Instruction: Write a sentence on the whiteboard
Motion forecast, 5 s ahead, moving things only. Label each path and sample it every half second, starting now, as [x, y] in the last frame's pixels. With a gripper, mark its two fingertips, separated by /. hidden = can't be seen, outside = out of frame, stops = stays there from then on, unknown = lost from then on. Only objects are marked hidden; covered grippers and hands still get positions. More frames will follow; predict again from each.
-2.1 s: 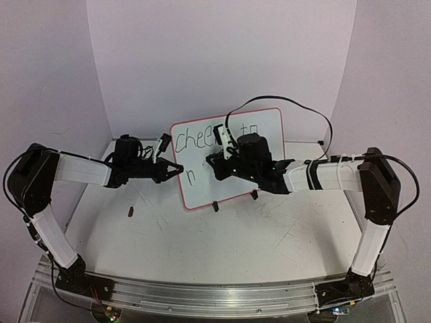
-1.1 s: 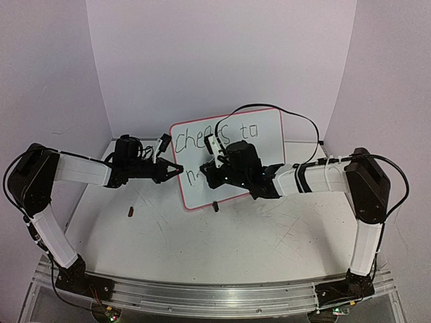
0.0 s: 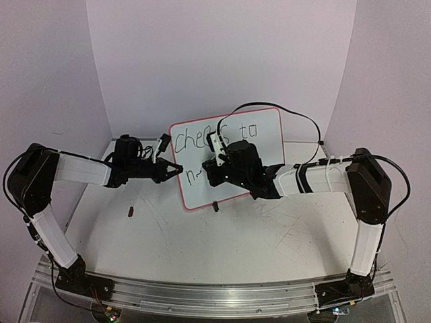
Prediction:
whiteboard marker: [207, 169] [205, 169] [205, 174] [212, 176] [213, 168] [211, 166] [211, 169] [213, 175] [214, 171] [214, 169] [220, 173]
right gripper: [203, 168]/[205, 164] [201, 168]/[203, 165] [201, 172]/[203, 168] [208, 174]/[210, 171] [209, 166]/[211, 163] [208, 164]/[210, 161] [208, 167]/[210, 164] [210, 173]/[212, 169] [210, 169]/[212, 166] [210, 167]/[212, 164] [216, 171]/[218, 167]

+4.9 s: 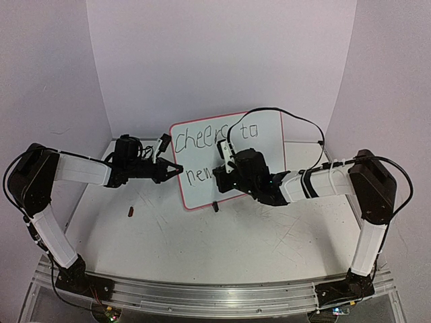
whiteboard marker: [218, 176] [228, 161] [236, 151] [236, 154] [238, 156] [234, 161] [235, 161] [240, 158] [238, 162] [238, 159] [233, 160]
right gripper: [213, 174]/[215, 170] [226, 159]/[228, 156] [234, 150]/[236, 147] [234, 153]/[236, 149] [236, 154]/[238, 151] [230, 160]/[232, 156] [232, 160]/[234, 156] [237, 157]/[239, 154] [235, 161]/[237, 157] [234, 158]/[236, 155] [229, 158]/[231, 155]

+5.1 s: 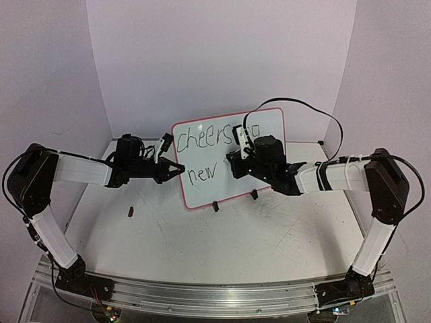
whiteboard marker: [231, 160] [236, 162] [236, 165] [233, 167] [245, 155] [242, 152] [242, 161] [244, 164] [243, 163] [240, 158] [246, 156]
right gripper: [227, 159]/[230, 155] [232, 161]/[234, 157] [232, 163]/[235, 160] [229, 166]/[231, 162] [242, 154]/[244, 150] [238, 150]/[241, 147] [238, 159]/[241, 156] [240, 163]/[243, 160] [239, 161]/[241, 158] [237, 157]/[239, 154] [242, 155]/[245, 152]

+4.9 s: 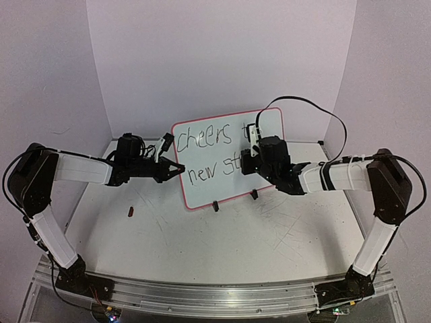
whiteboard marker: [245, 157] [250, 155] [246, 158] [247, 159] [252, 158] [252, 155] [249, 160] [252, 157] [255, 156] [257, 159] [258, 157]
right gripper: [241, 155]/[244, 152] [247, 154]/[249, 150] [243, 156]/[245, 153] [243, 157]/[246, 154] [248, 157]/[251, 153] [248, 153]/[250, 150] [244, 159]/[247, 155] [248, 155]/[250, 152] [251, 154]/[253, 151] [253, 157]/[256, 154] [255, 155]/[257, 153]

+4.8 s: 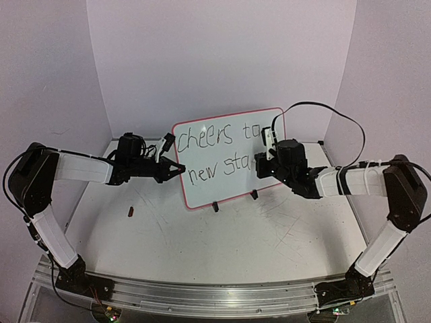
whiteboard marker: [259, 161] [257, 152] [257, 154] [258, 156] [259, 156] [261, 155] [264, 151] [263, 146] [264, 157] [265, 155] [262, 152]
right gripper: [255, 159]/[258, 156] [254, 150]/[257, 148] [253, 152]/[256, 150] [254, 154]/[256, 151] [255, 154]/[258, 151] [256, 153]/[259, 151] [261, 149]/[263, 147] [259, 144]/[262, 141] [260, 156]/[263, 153] [261, 153]/[264, 150] [258, 150]/[260, 147]

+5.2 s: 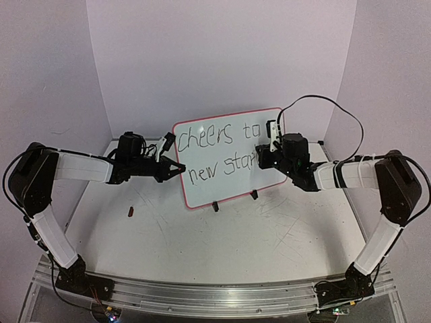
whiteboard marker: [260, 152] [271, 151] [272, 152] [272, 151] [270, 154] [272, 156] [273, 159] [269, 160] [280, 157] [278, 161] [282, 162]
right gripper: [256, 150]/[259, 147] [268, 149]/[271, 147] [269, 150]/[272, 147] [268, 149]/[271, 146] [266, 151]/[269, 149] [268, 154]/[271, 151] [269, 157]/[272, 154] [265, 158]/[268, 155] [276, 155]/[279, 152] [275, 158]/[277, 155] [279, 160]/[281, 157]

